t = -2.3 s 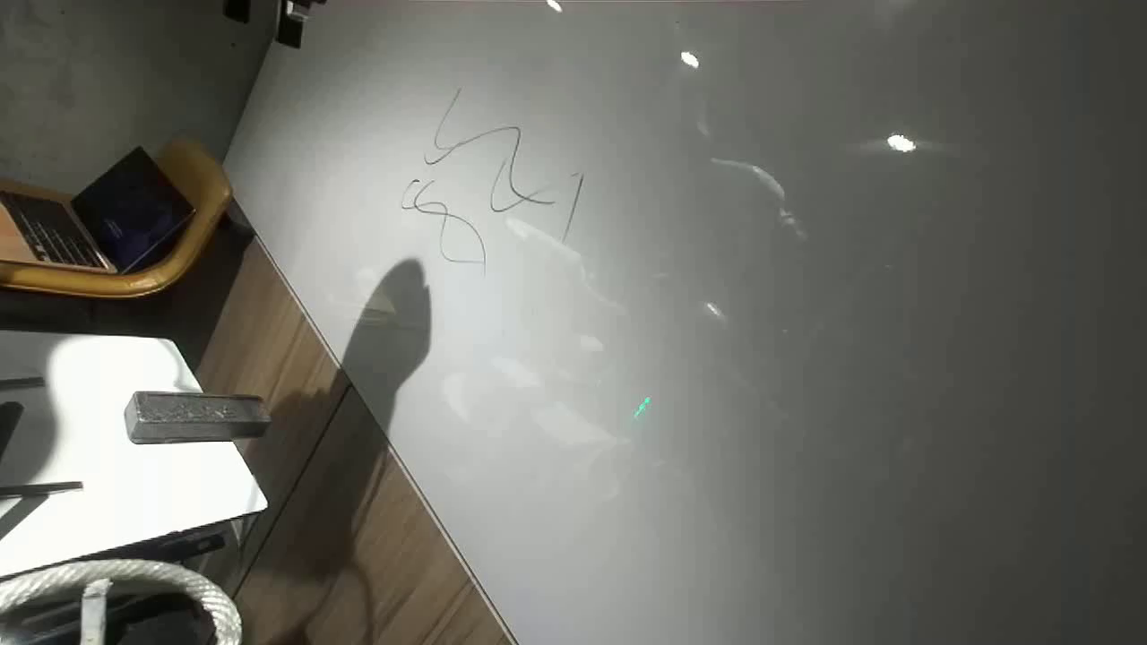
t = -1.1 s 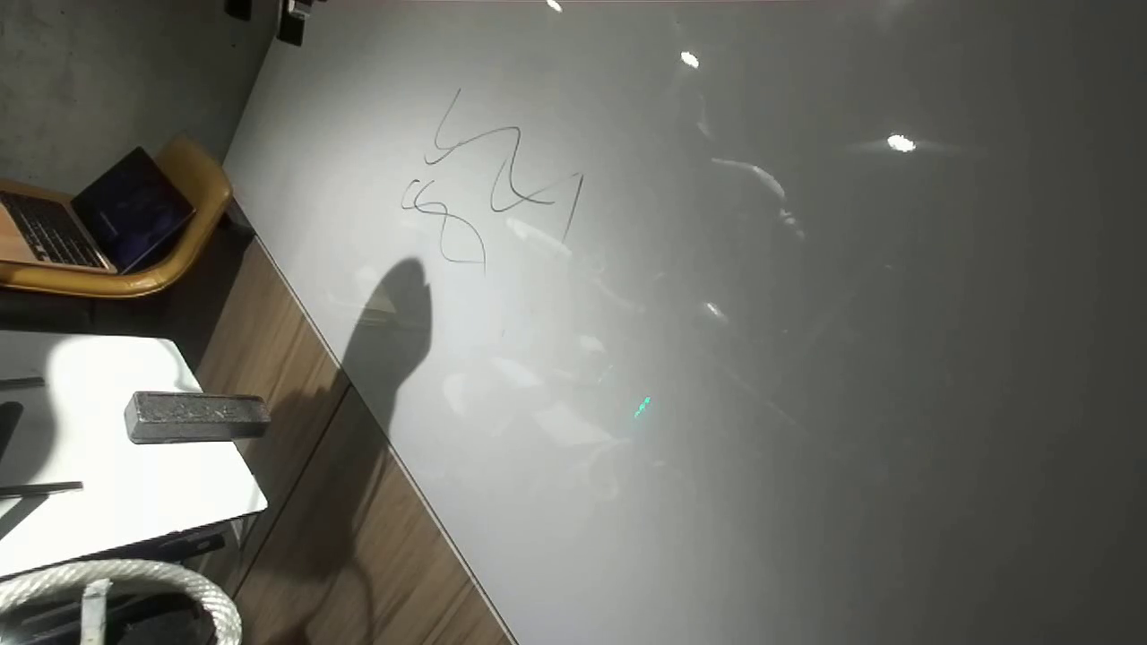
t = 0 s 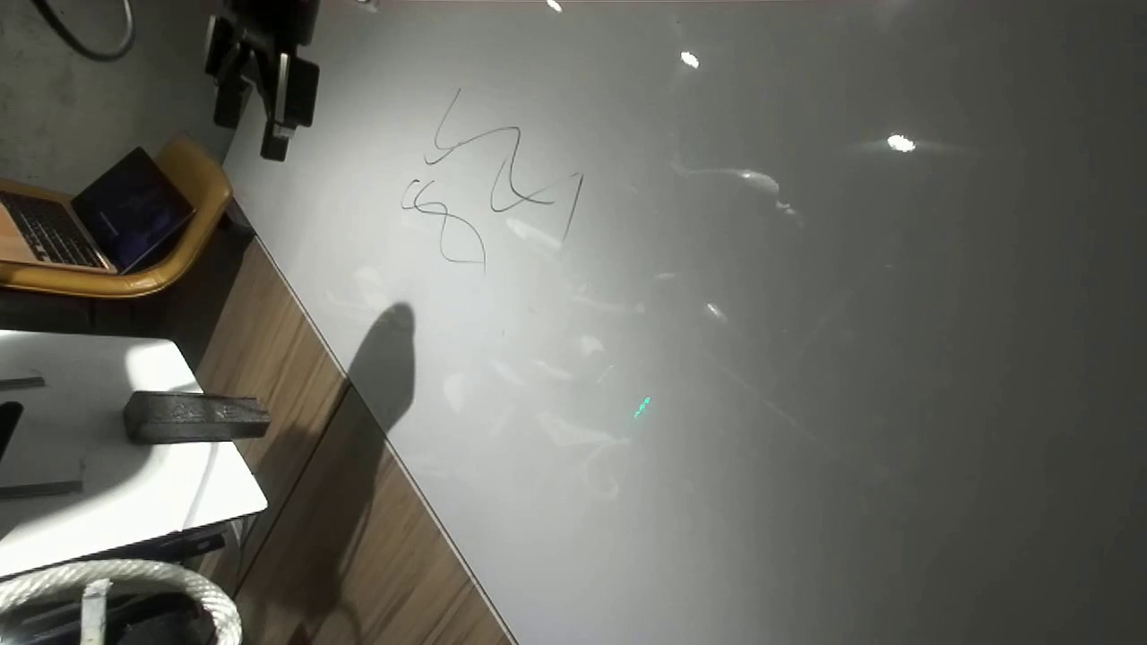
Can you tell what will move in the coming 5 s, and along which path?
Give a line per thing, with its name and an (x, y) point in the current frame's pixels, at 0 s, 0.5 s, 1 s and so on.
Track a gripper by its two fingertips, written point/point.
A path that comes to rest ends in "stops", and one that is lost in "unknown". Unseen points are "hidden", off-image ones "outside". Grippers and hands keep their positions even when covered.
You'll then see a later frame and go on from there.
black whiteboard eraser: (197, 417) (197, 417) (197, 417) (197, 417) (197, 417) (197, 417) (197, 417) (197, 417) (201, 417) (256, 304) (322, 185)
gripper: (272, 156)/(228, 127) (247, 258)/(212, 229) (250, 316)/(223, 281) (218, 360)/(195, 319) (191, 392)/(169, 348) (189, 413)/(170, 367) (190, 426)/(171, 378) (180, 432)/(163, 389) (177, 429)/(166, 401) (235, 350)/(218, 328) (314, 181)/(287, 171)

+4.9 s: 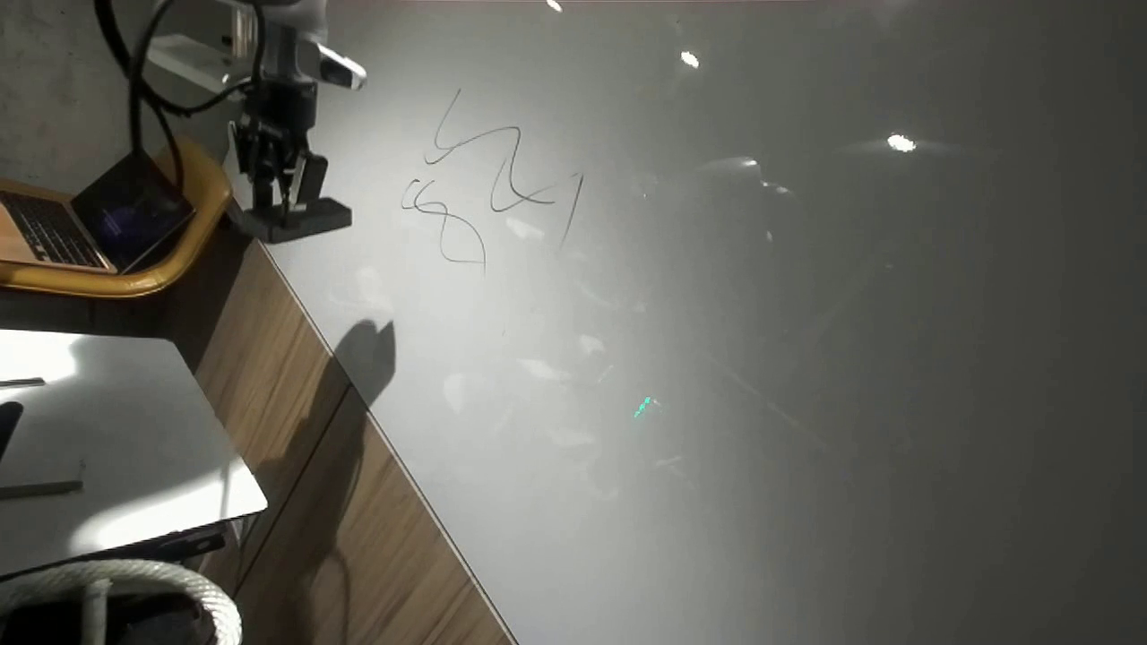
black whiteboard eraser: (296, 220) (391, 96) (455, 91) (447, 93) (443, 98) (495, 150) (564, 217) (567, 210) (545, 176) (509, 146) (459, 131)
gripper: (290, 228)/(264, 215) (395, 101)/(368, 99) (460, 99)/(434, 100) (436, 103)/(412, 103) (450, 118)/(426, 118) (499, 171)/(475, 172) (569, 251)/(543, 250) (587, 271)/(561, 268) (558, 218)/(533, 219) (512, 169)/(488, 172) (466, 158)/(442, 159)

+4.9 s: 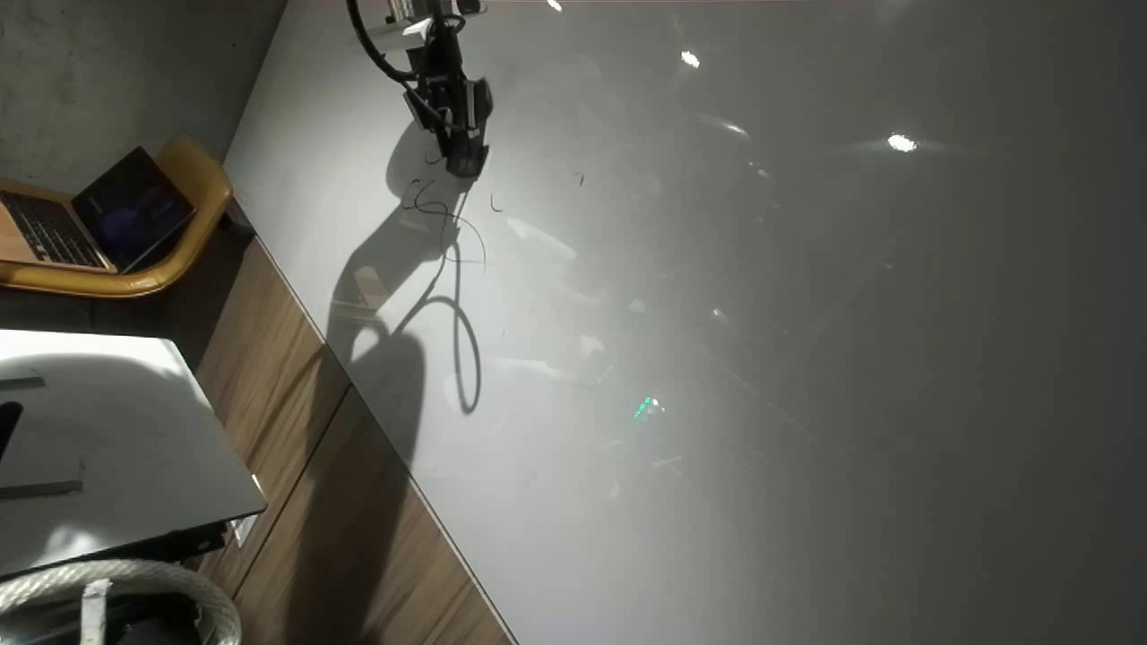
black whiteboard eraser: (470, 129) (433, 136) (419, 138) (454, 174) (488, 210) (518, 232) (510, 237) (471, 220) (439, 186) (414, 156) (403, 148)
gripper: (474, 155)/(450, 156) (434, 163)/(412, 162) (423, 165)/(400, 164) (427, 203)/(405, 202) (474, 251)/(450, 250) (525, 283)/(499, 282) (515, 287)/(490, 286) (468, 264)/(445, 263) (439, 225)/(417, 225) (416, 188)/(394, 189) (403, 179)/(382, 180)

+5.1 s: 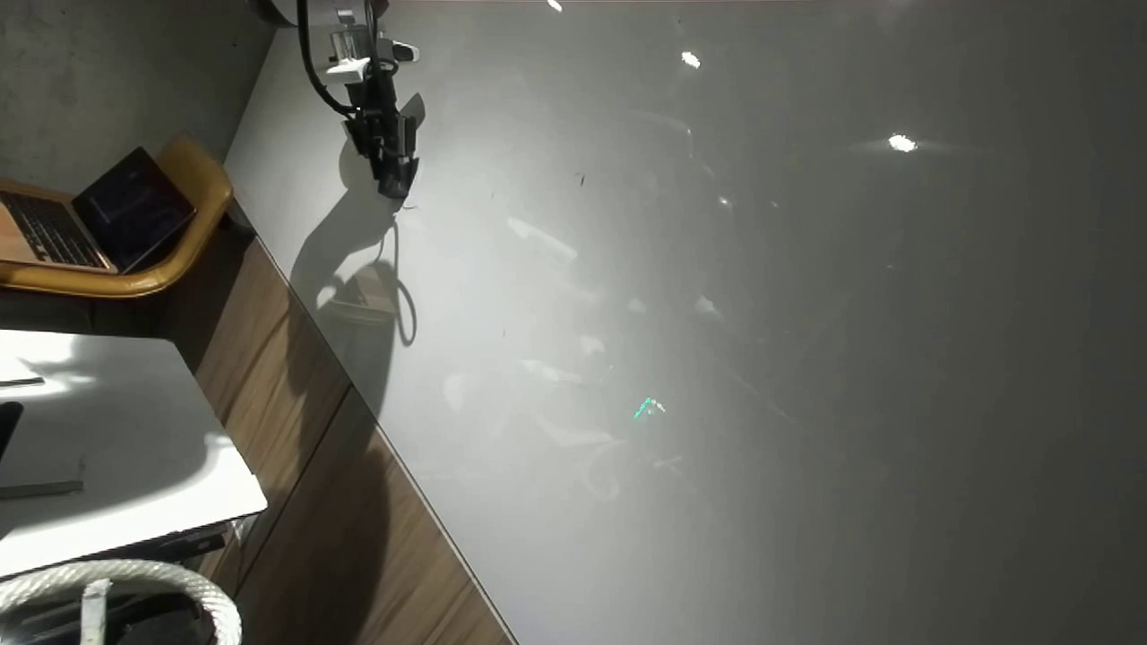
black whiteboard eraser: (401, 147) (408, 152) (423, 174) (463, 171) (527, 155) (601, 135) (614, 121) (537, 116) (459, 110) (435, 114) (472, 127)
gripper: (403, 179)/(382, 180) (408, 186)/(386, 184) (417, 217)/(395, 215) (461, 214)/(438, 214) (528, 192)/(502, 195) (651, 166)/(618, 175) (598, 165)/(569, 171) (462, 152)/(439, 153) (417, 135)/(395, 135) (433, 143)/(410, 143) (478, 164)/(453, 167)

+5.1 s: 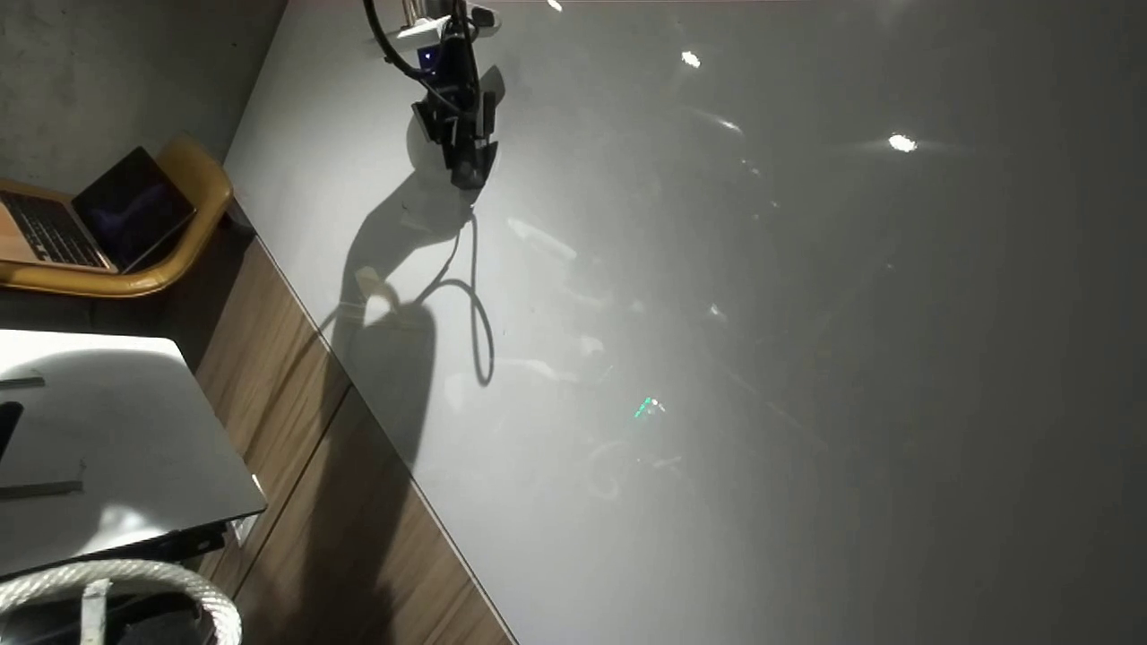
black whiteboard eraser: (477, 129) (431, 161) (398, 177) (402, 178) (418, 186) (336, 226) (255, 266) (181, 300) (122, 323) (82, 351) (88, 381)
gripper: (479, 167)/(455, 169) (434, 197)/(411, 197) (396, 214)/(373, 213) (399, 217)/(377, 216) (434, 224)/(411, 224) (375, 261)/(350, 258) (261, 284)/(234, 274) (146, 338)/(117, 320) (73, 361)/(47, 337) (40, 364)/(18, 335) (62, 370)/(26, 322)

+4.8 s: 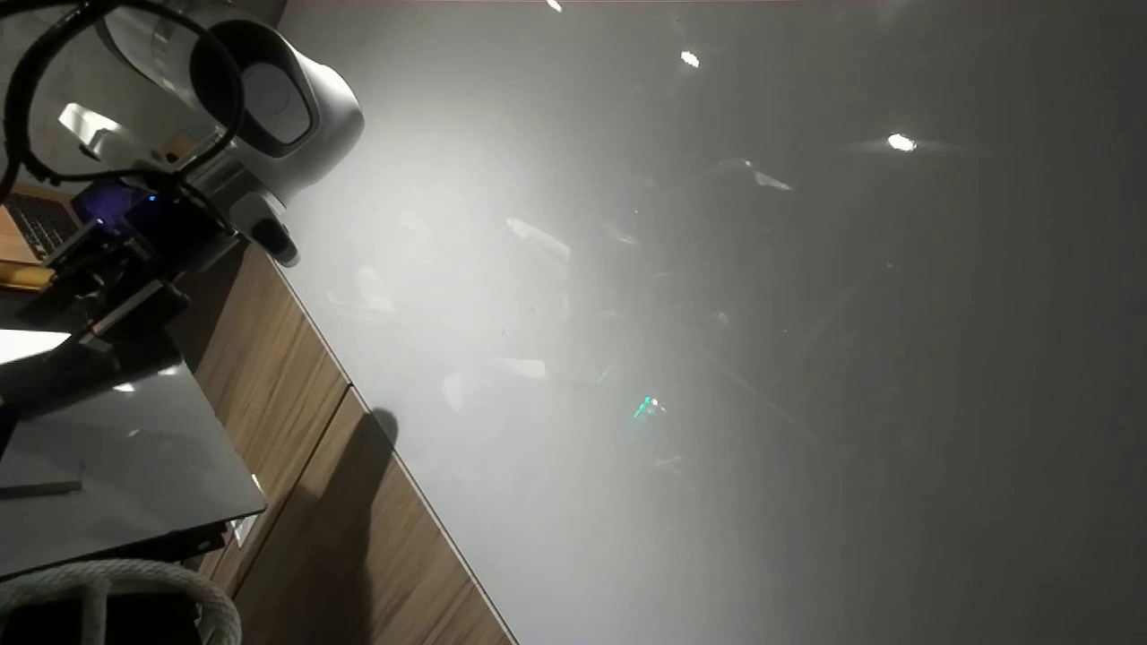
black whiteboard eraser: (82, 373) (98, 393) (99, 394) (99, 394) (99, 394) (99, 394) (115, 394) (136, 394) (172, 388) (187, 388) (200, 396)
gripper: (57, 366)/(28, 328) (94, 365)/(56, 318) (195, 315)/(140, 282) (233, 334)/(175, 305) (205, 356)/(149, 324) (181, 374)/(127, 340) (166, 403)/(119, 365) (156, 416)/(129, 392) (224, 397)/(197, 376) (233, 396)/(207, 375) (252, 402)/(226, 381)

